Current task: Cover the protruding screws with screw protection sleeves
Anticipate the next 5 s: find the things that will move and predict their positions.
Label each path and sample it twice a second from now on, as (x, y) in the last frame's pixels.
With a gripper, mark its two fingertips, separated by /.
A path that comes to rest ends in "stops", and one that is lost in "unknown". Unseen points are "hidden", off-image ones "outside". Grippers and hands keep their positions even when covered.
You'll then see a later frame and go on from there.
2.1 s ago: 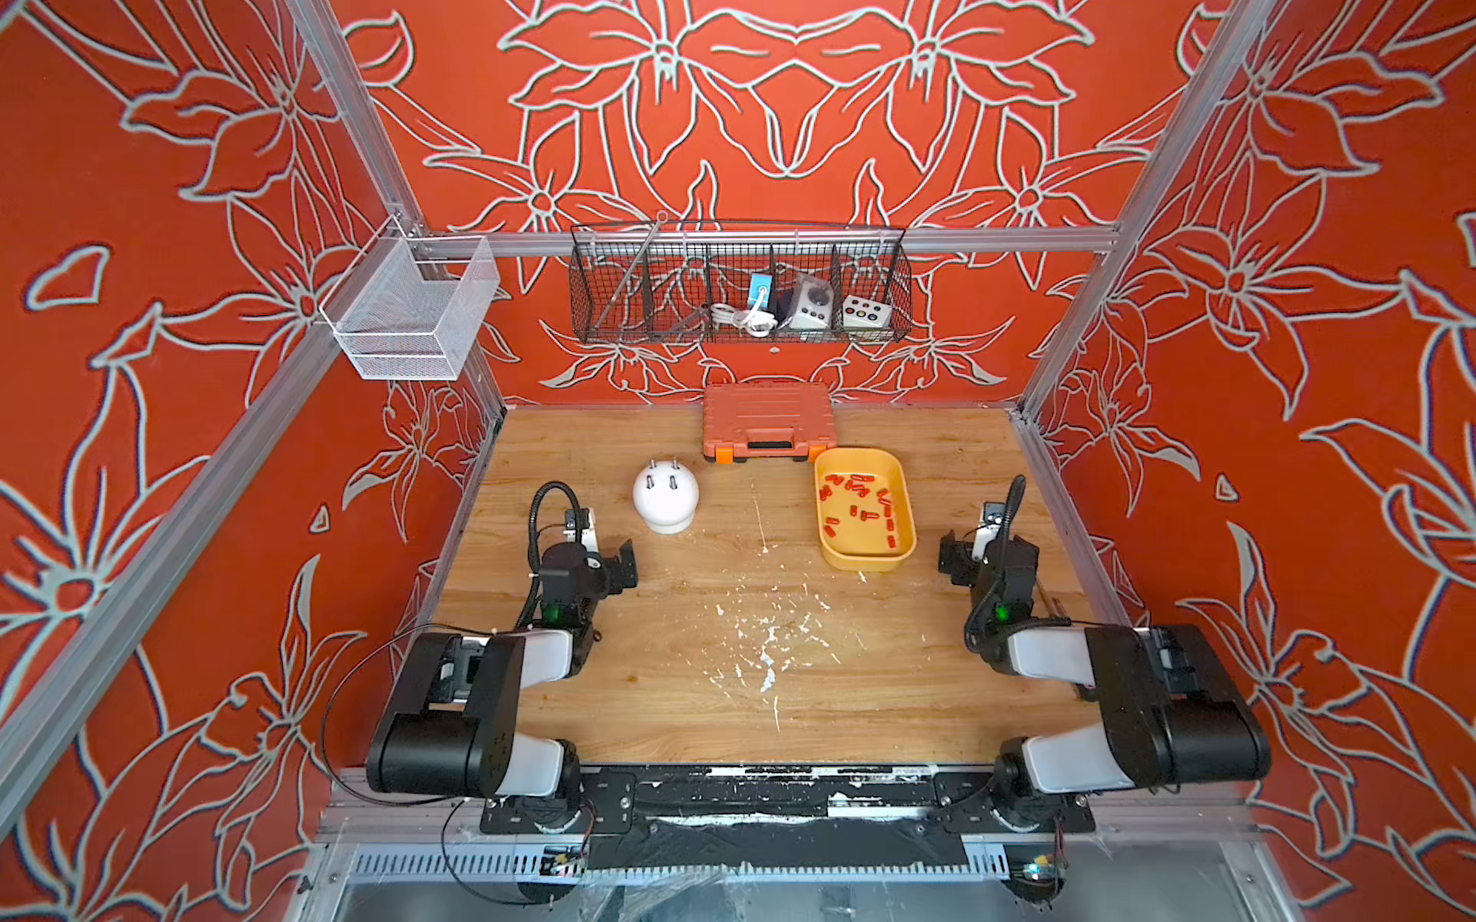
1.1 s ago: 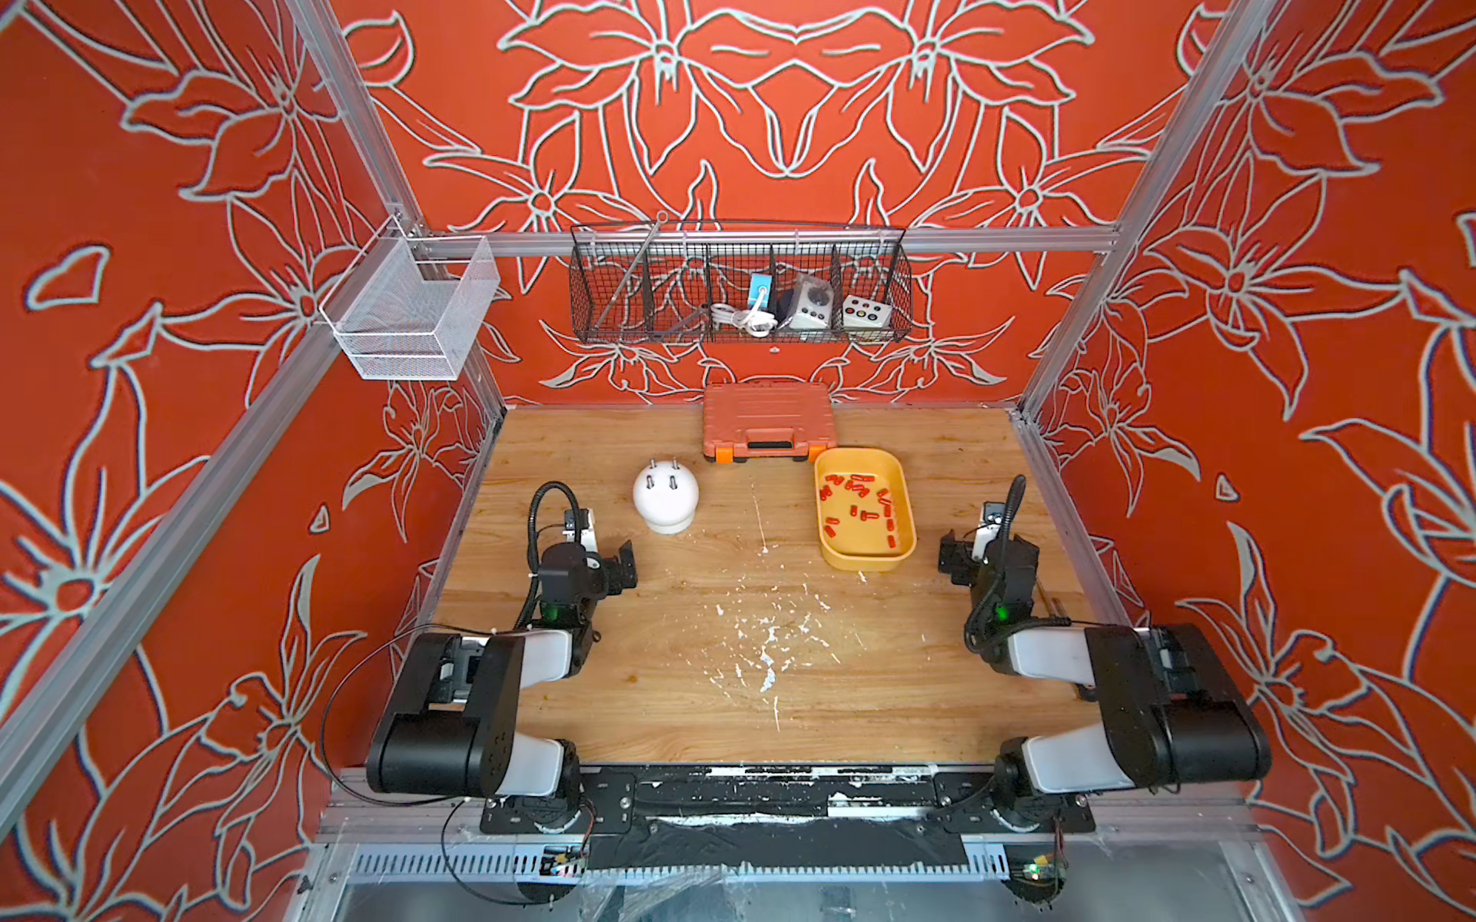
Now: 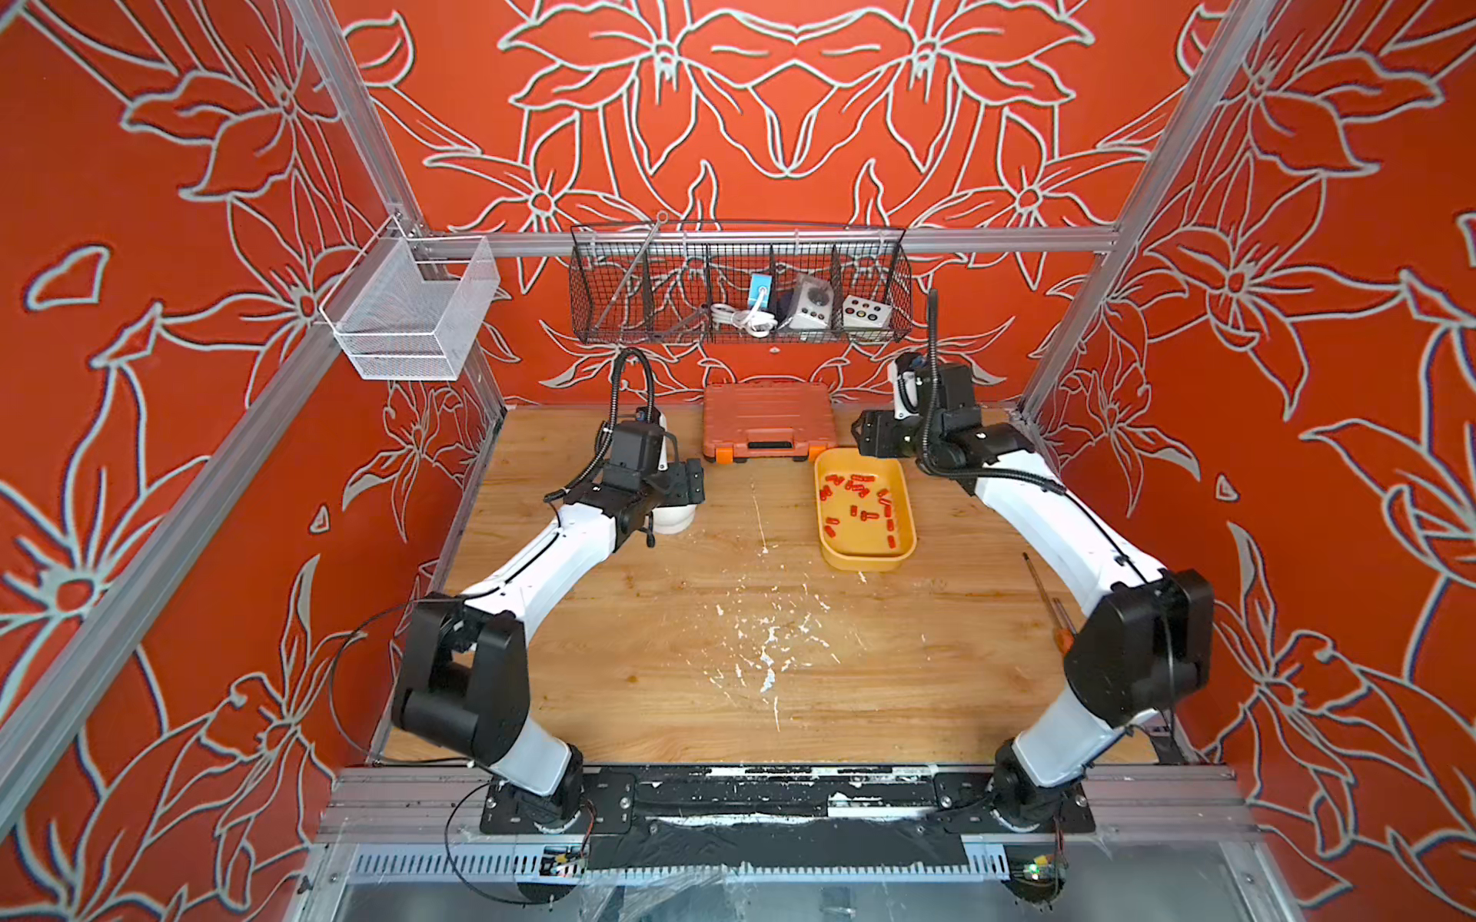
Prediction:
white dome with screws: (667, 496) (667, 496) (673, 500) (683, 507) (715, 546) (717, 562) stops
robot's left gripper: (648, 475)/(698, 471) (638, 470)/(689, 467) (642, 467)/(692, 466) (658, 477)/(706, 478) (689, 513)/(738, 515) (686, 532)/(739, 530) (687, 482)/(747, 484) (676, 576)/(727, 599) (656, 584)/(707, 614) stops
robot's right gripper: (855, 427)/(895, 428) (851, 461)/(890, 460) (850, 470)/(889, 470) (850, 473)/(889, 472) (853, 484)/(893, 484) (856, 496)/(895, 499) (894, 490)/(926, 494) (894, 505)/(917, 507) (902, 505)/(911, 506) stops

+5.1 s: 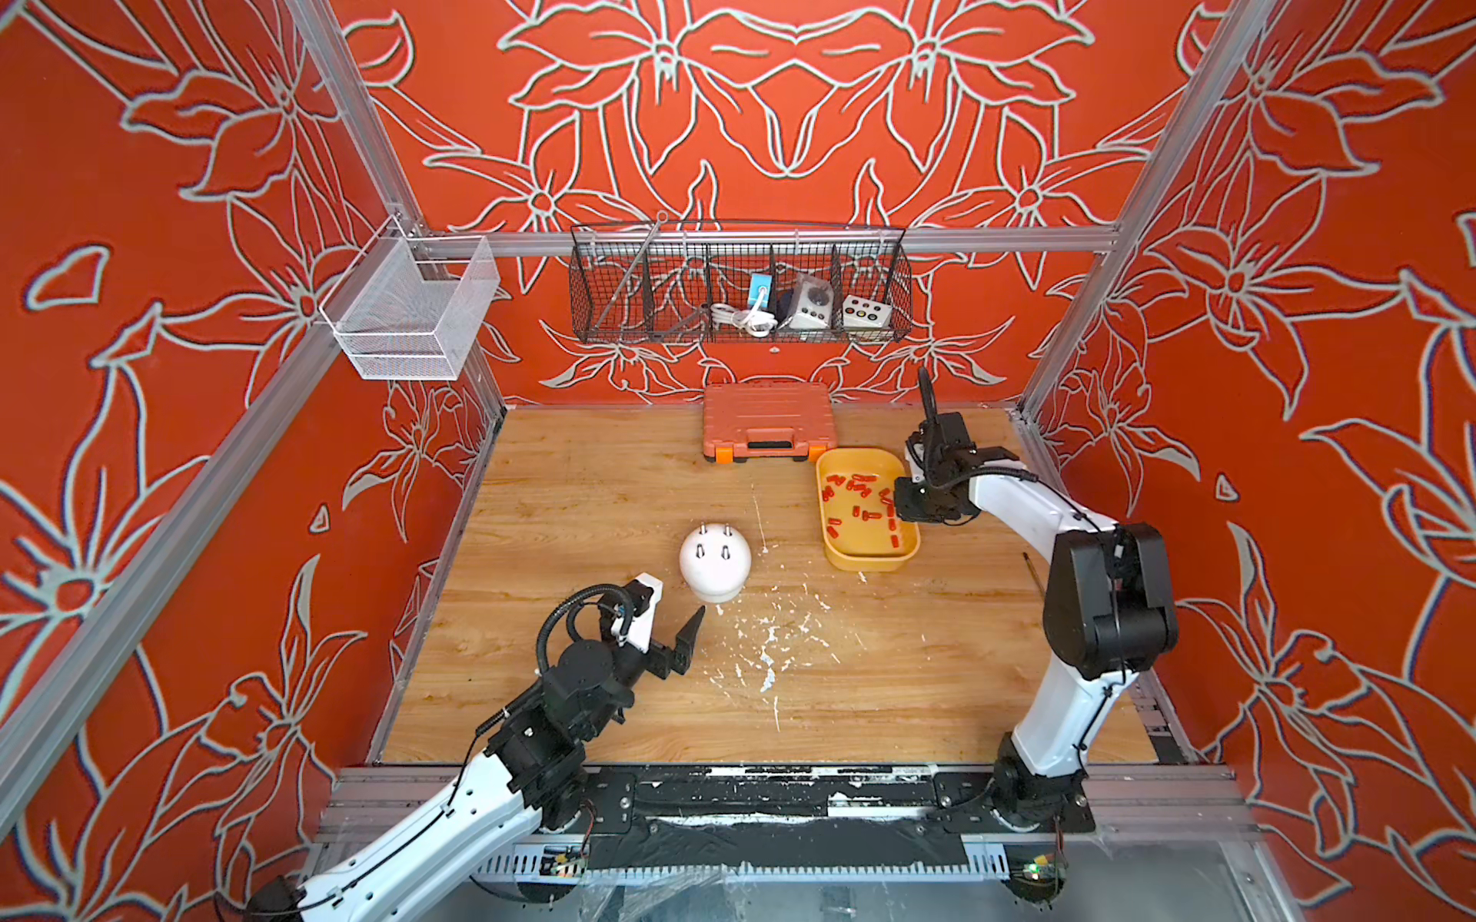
yellow tray of red sleeves: (867, 509) (866, 509) (863, 511) (855, 525) (843, 545) stops
red screw sleeve: (858, 512) (858, 512) (856, 514) (848, 528) (837, 550) stops
robot's right gripper: (900, 511)/(911, 511) (902, 503)/(924, 504) (903, 515)/(906, 515) (896, 532)/(899, 532) (884, 557)/(887, 557) (875, 558)/(879, 558) (870, 529)/(891, 530) (828, 531)/(842, 530) (823, 549)/(837, 548) (818, 550)/(830, 549) (820, 549)/(825, 549)

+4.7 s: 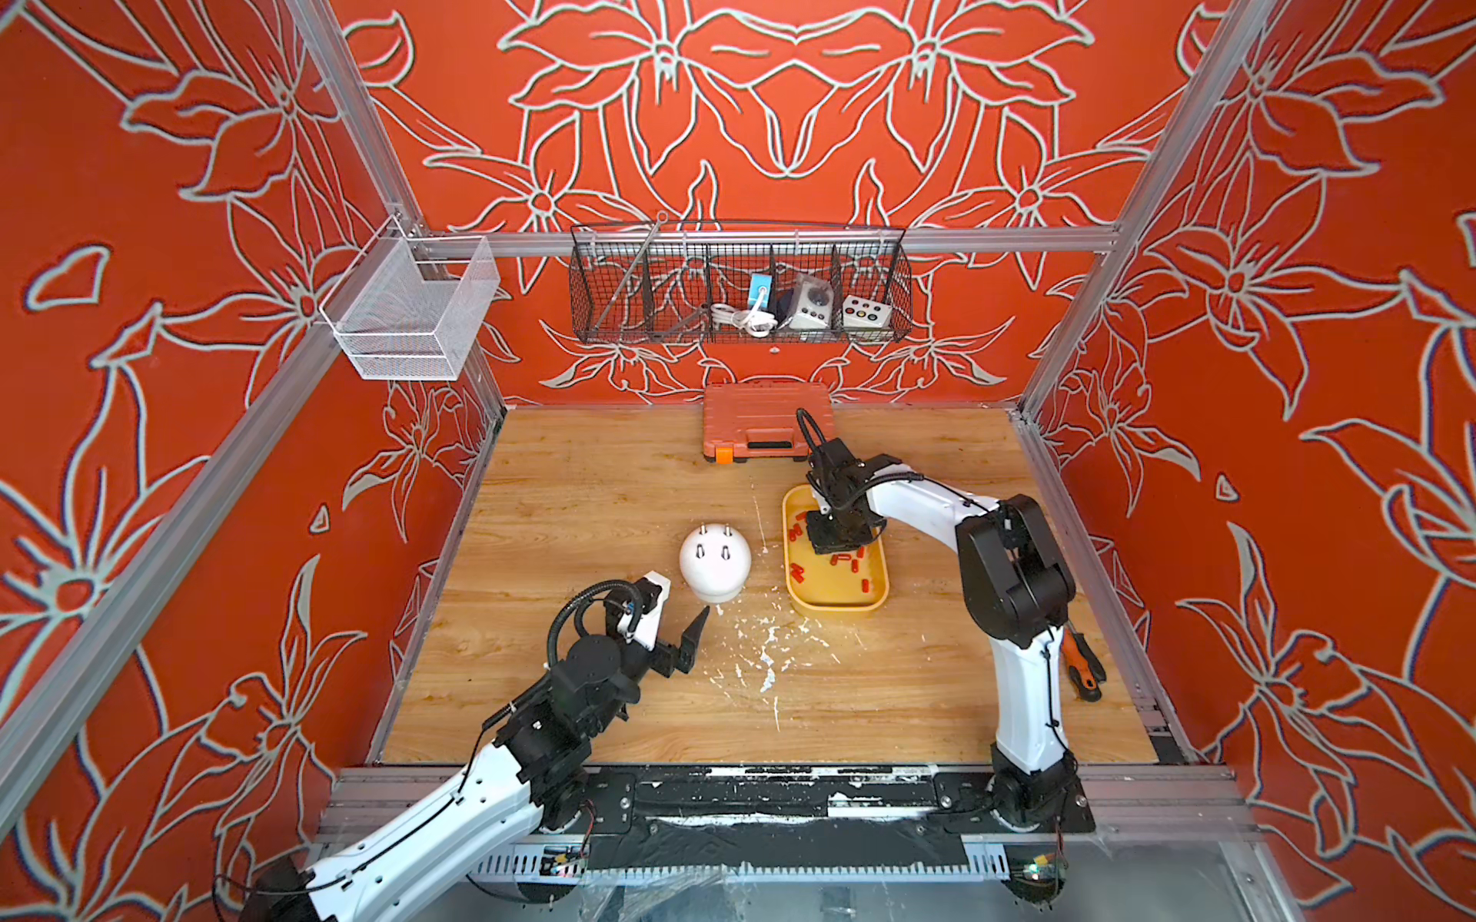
red screw sleeve: (828, 553) (825, 553) (812, 564) (807, 609) (768, 650) hidden hidden (779, 657) (779, 657) (779, 655) (775, 632)
robot's left gripper: (652, 579)/(706, 608) (652, 579)/(706, 608) (665, 580)/(715, 617) (688, 599)/(725, 650) (725, 636)/(739, 673) (683, 605)/(707, 635) (676, 602)/(702, 629) (672, 599)/(700, 626) (673, 600)/(701, 628) (675, 602)/(702, 629) (690, 607)/(717, 641)
robot's right gripper: (817, 550)/(830, 549) (820, 548)/(823, 548) (815, 540)/(816, 539) (807, 607)/(807, 605) (775, 657)/(775, 655) (779, 649)/(780, 647) (779, 664)/(782, 654) (775, 672)/(785, 645) (780, 667)/(789, 648) (782, 660)/(785, 654) (780, 645)/(781, 643)

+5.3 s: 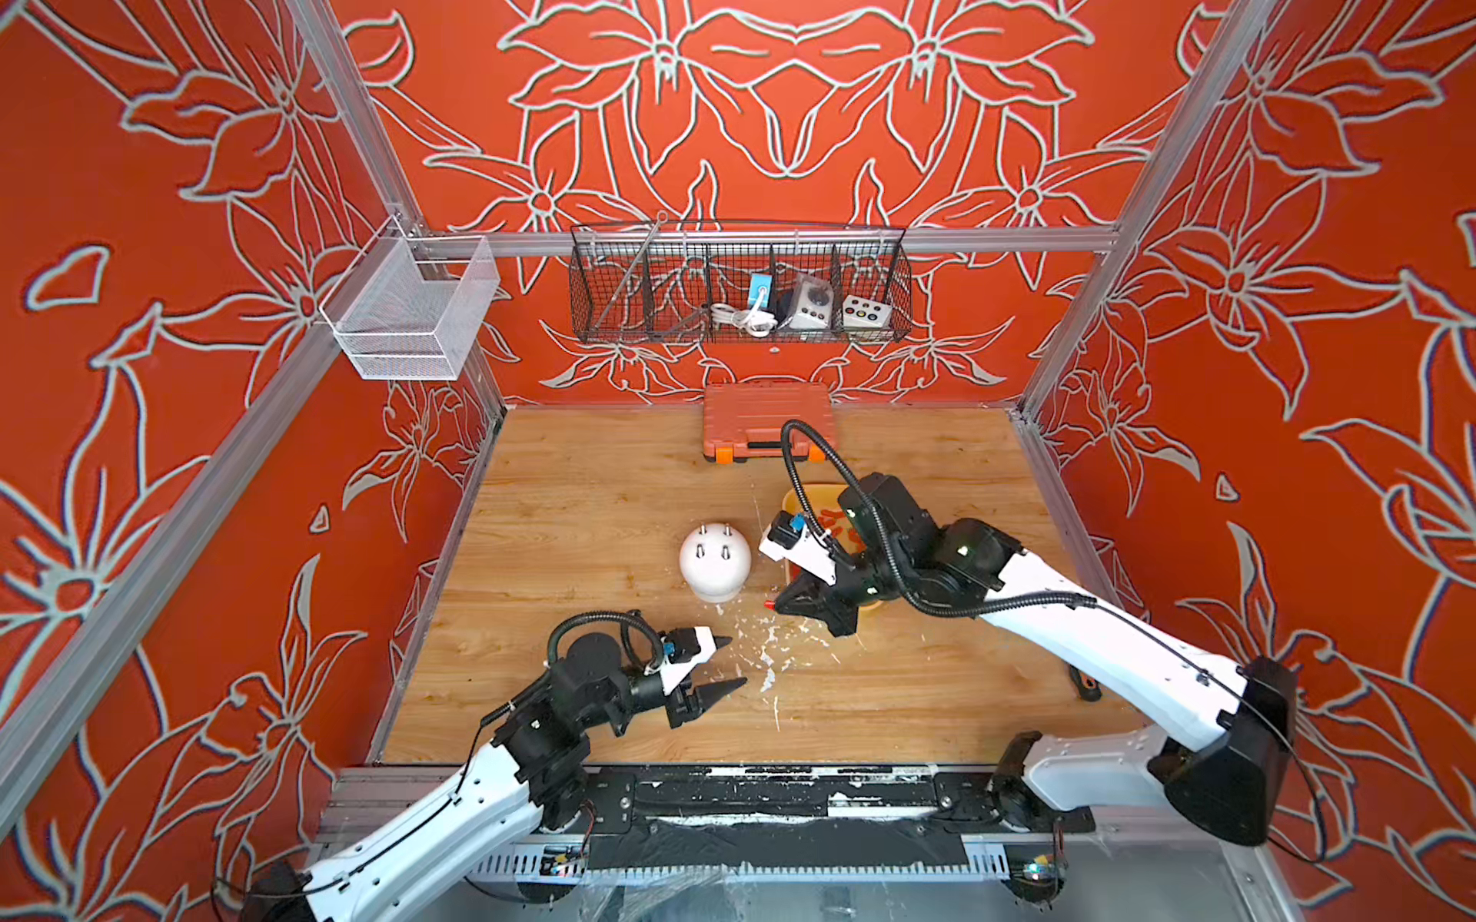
red screw sleeve: (770, 606) (783, 653) (761, 670) (753, 669) (756, 670) (743, 627) (726, 572) stops
robot's left gripper: (732, 643)/(744, 680) (755, 665)/(758, 706) (754, 664)/(756, 704) (753, 668)/(755, 693) (754, 676)/(755, 679) (741, 634)/(742, 637) (719, 574)/(720, 575) stops
robot's right gripper: (777, 610)/(777, 608) (790, 653)/(790, 652) (769, 672)/(769, 671) (761, 672)/(761, 671) (761, 675)/(761, 674) (775, 648)/(779, 609) (766, 573)/(773, 551) (748, 566)/(748, 545) (735, 566)/(733, 556) stops

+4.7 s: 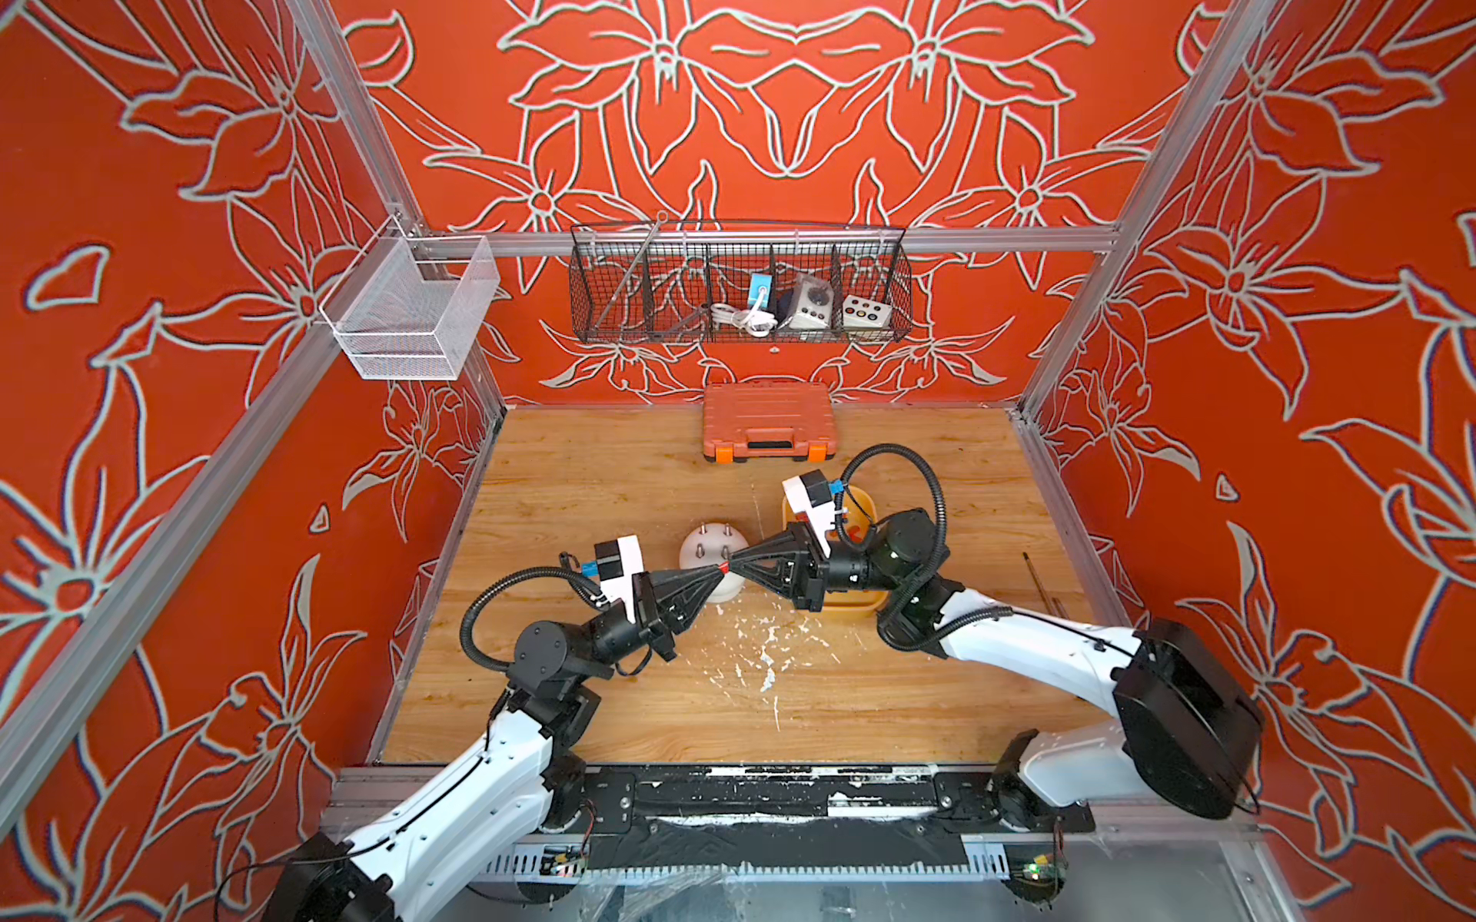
red screw sleeve: (724, 567) (722, 567) (720, 569) (721, 570) (729, 578) (730, 610) (726, 625) (720, 627) (720, 627) (747, 539) (740, 540)
robot's left gripper: (719, 570)/(720, 572) (718, 570)/(720, 572) (717, 573)/(718, 575) (716, 573)/(717, 576) (722, 595)/(742, 638) (721, 609)/(742, 655) (722, 616)/(736, 648) (725, 625)/(729, 635) (721, 620)/(731, 640) (669, 577)/(697, 598) (645, 571)/(670, 577)
robot's right gripper: (729, 565)/(728, 562) (726, 569)/(725, 563) (725, 571)/(723, 561) (723, 567)/(723, 566) (741, 570)/(741, 569) (740, 613)/(741, 612) (726, 622)/(727, 621) (724, 621)/(725, 620) (724, 618)/(724, 617) (747, 538)/(748, 538) (729, 535)/(730, 534)

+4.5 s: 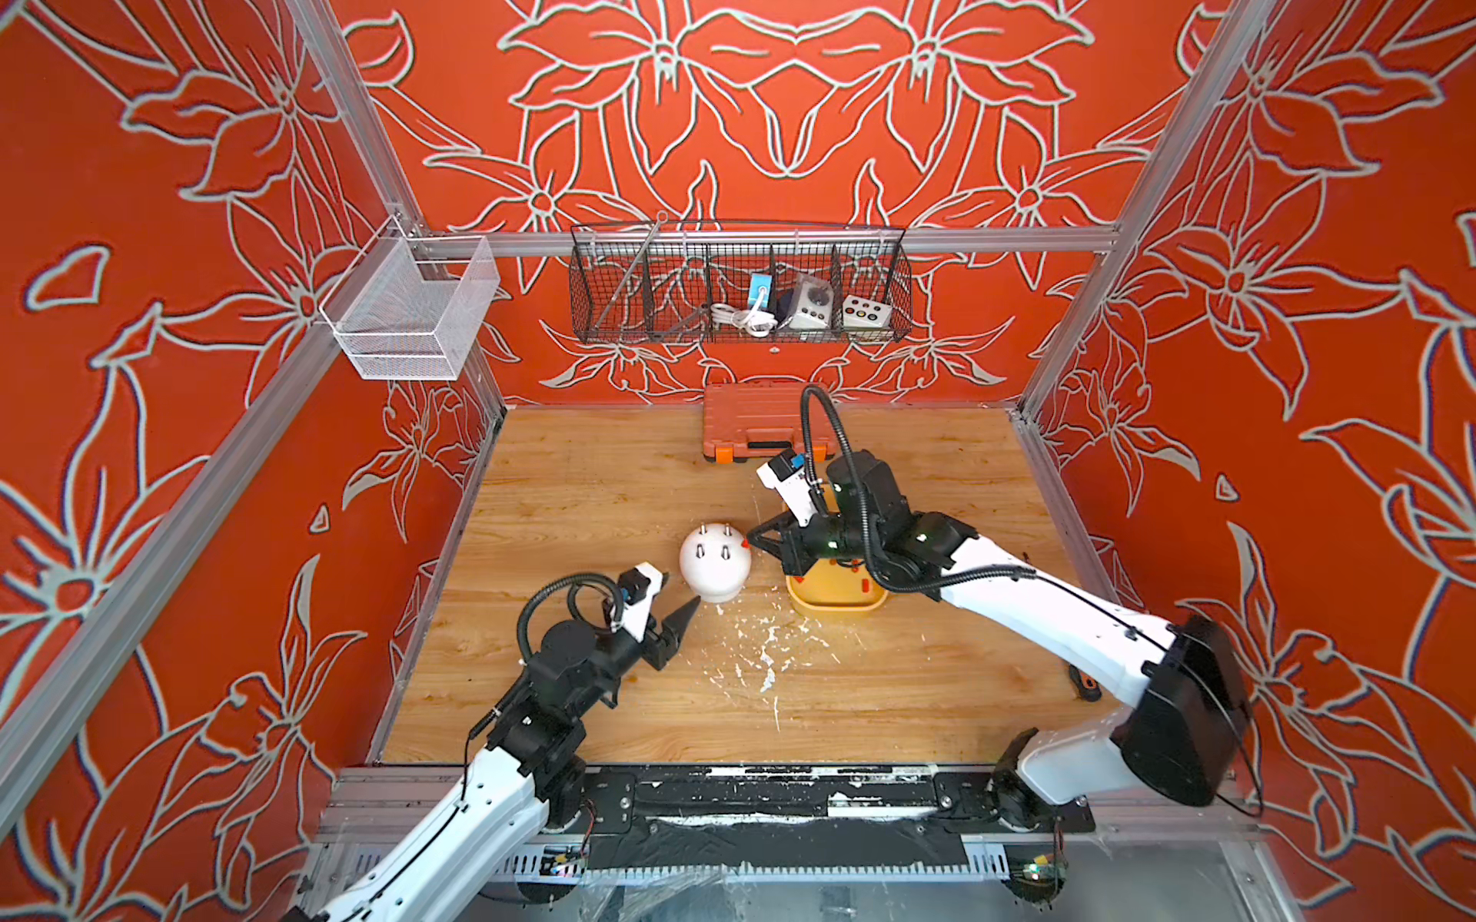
red screw sleeve: (747, 539) (740, 540) (732, 541) stops
robot's left gripper: (669, 577)/(697, 598) (645, 571)/(670, 577) stops

